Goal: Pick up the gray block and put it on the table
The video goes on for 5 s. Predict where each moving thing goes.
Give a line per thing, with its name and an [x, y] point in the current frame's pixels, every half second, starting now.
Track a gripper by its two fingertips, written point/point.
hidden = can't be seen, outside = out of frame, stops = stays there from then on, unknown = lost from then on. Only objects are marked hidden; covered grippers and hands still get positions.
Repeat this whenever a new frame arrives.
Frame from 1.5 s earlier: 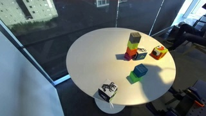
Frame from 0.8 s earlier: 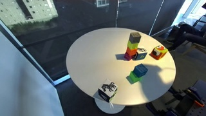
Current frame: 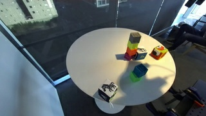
gray block: [135, 38] [135, 38] [135, 38] [135, 38] [135, 38] [135, 38] [135, 38] [135, 38] [136, 37] [138, 36] [142, 34]
gripper: [198, 5]/[188, 7] [177, 9]/[164, 12] [162, 16]/[148, 19] [153, 22]/[140, 25] [148, 27]/[135, 31] [144, 29]/[131, 32] [141, 31]/[129, 35] [142, 34]/[130, 37] [140, 36]/[132, 38] [142, 34]/[135, 35] [147, 29]/[139, 31]

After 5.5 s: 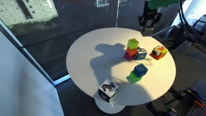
gray block: [147, 31] [149, 35] [152, 39] [154, 41] [154, 44] [154, 46] [148, 51] [149, 49] stops
gripper: [151, 30]/[144, 31] [153, 34]/[146, 36] [156, 38]/[149, 39] [158, 40]/[151, 42] [158, 43]/[151, 44] [158, 45]/[151, 47] [160, 43]/[149, 46] [161, 38]/[149, 41] [167, 33]/[154, 37] [175, 25]/[161, 30] [187, 13]/[174, 19]

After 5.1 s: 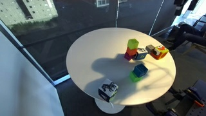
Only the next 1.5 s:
gripper: [191, 11]/[178, 16] [205, 3]/[191, 8] outside/[202, 3] outside/[204, 3]

